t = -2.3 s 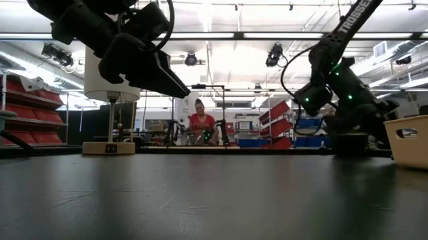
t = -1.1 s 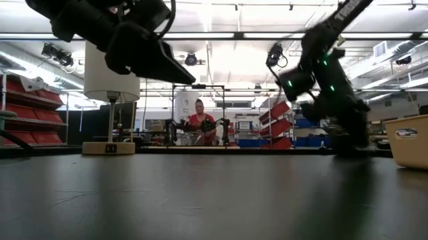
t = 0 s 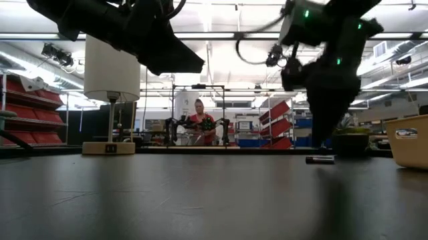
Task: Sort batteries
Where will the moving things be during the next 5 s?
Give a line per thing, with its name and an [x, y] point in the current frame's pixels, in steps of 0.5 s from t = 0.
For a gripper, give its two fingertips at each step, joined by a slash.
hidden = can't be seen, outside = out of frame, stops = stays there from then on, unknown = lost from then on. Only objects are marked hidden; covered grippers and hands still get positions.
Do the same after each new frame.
black and silver battery: [320, 160] [319, 161] [293, 138] [247, 59] hidden hidden hidden hidden hidden hidden hidden
left gripper: [200, 72]/[204, 62] [197, 77]/[201, 68] [197, 78]/[201, 68] [214, 66]/[219, 54] [224, 51]/[229, 41] [227, 37]/[230, 30] [214, 25]/[216, 18] outside outside outside [62, 55]/[63, 52]
right gripper: [316, 148]/[319, 145] [309, 163]/[312, 160] [281, 138]/[283, 135] [236, 52]/[238, 49] [216, 12]/[218, 9] [213, 12]/[215, 9] [216, 17]/[216, 9] [232, 42]/[231, 31] [245, 59]/[244, 48] [253, 44]/[253, 33] [288, 11]/[290, 1]

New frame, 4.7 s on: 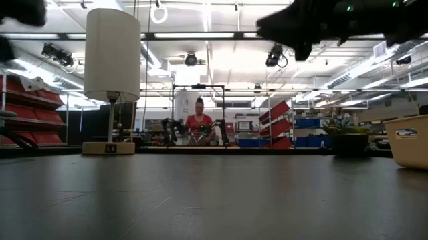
left gripper: outside [82, 42]/[83, 39] [101, 32]/[102, 28] [99, 53]/[99, 50] [97, 73]/[98, 70] [99, 79]/[99, 76] [101, 77]/[102, 74] [104, 73]/[105, 69] stops
right gripper: [257, 33]/[257, 22] [303, 10]/[306, 2] [328, 15]/[331, 9] [332, 29]/[334, 25] [328, 52]/[328, 49] [326, 65]/[326, 62] stops

